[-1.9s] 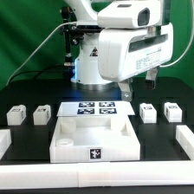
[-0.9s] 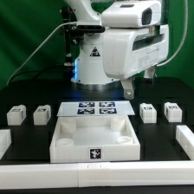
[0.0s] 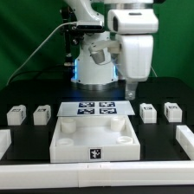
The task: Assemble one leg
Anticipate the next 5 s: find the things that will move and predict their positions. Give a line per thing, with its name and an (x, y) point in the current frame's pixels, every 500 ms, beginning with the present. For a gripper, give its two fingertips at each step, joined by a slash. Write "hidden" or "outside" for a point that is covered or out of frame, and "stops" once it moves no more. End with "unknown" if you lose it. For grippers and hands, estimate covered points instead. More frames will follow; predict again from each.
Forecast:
white square tabletop: (95, 139) (95, 139) (95, 139) (95, 139) (95, 139) (91, 141) (90, 141) (97, 142) (130, 147) (145, 148) (147, 148)
gripper: (131, 97)/(124, 88) (109, 111)/(105, 101) (103, 113)/(99, 102) (86, 127)/(88, 114) (93, 130)/(94, 117) (93, 124)/(93, 122) (93, 124)/(93, 123) (94, 124)/(94, 123) (125, 132)/(125, 131) (137, 133)/(136, 131) (139, 133)/(138, 131)

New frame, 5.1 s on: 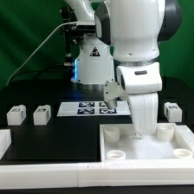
gripper: (139, 134)/(138, 130) (140, 139)/(136, 125) (140, 140)/(136, 125) (143, 123)/(147, 111) (160, 115)/(184, 108) (167, 112)/outside (167, 109)/(192, 105) (167, 107)/(192, 104) (168, 110)/(192, 107) (168, 114)/(192, 111) (169, 114)/(188, 111)

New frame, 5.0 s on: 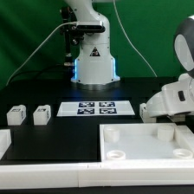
white table leg with tags: (176, 112) (177, 111) (179, 111) (177, 96) (174, 79) (176, 85) (173, 89) (170, 98) (176, 107) (182, 119) (183, 126)
gripper: (169, 114)/(188, 111) (173, 114)/(184, 112) (173, 114)/(184, 112) (172, 96)/(184, 94) (168, 80)/(182, 77) (172, 80)/(186, 77) (167, 81)/(181, 79) (159, 94)/(175, 92) (174, 103)/(190, 100) (174, 111)/(190, 108) (175, 120)/(191, 116)

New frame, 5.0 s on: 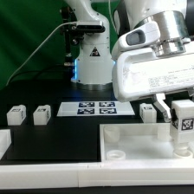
white table leg with tags: (183, 126) (186, 133) (183, 132) (182, 132) (184, 132) stops
gripper: (175, 120)/(191, 116) (177, 128)/(192, 125) (176, 127)/(192, 123) (175, 127)/(192, 124) (176, 128)/(192, 125) (166, 131)/outside (166, 131)/outside (168, 122)/outside (172, 121)/outside (168, 122)/outside (171, 127)/outside

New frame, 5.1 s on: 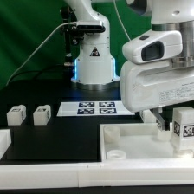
gripper: (169, 129)/outside (177, 129)/outside (177, 129)/outside (176, 127)/(192, 130) (178, 127)/(190, 131) (184, 126)/(190, 132) (171, 126)/outside (161, 133)/outside (173, 131)/(191, 130) (176, 131)/(190, 133) (185, 131)/(189, 136)

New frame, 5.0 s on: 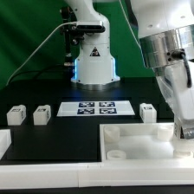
gripper: (185, 131)/(189, 136) (176, 130)/outside (164, 134)/outside (169, 133)/outside (174, 132)/(191, 134) (185, 131)/(190, 137) (175, 131)/outside (163, 132)/outside (168, 132)/outside (177, 131)/(192, 135) (185, 131)/(192, 137)

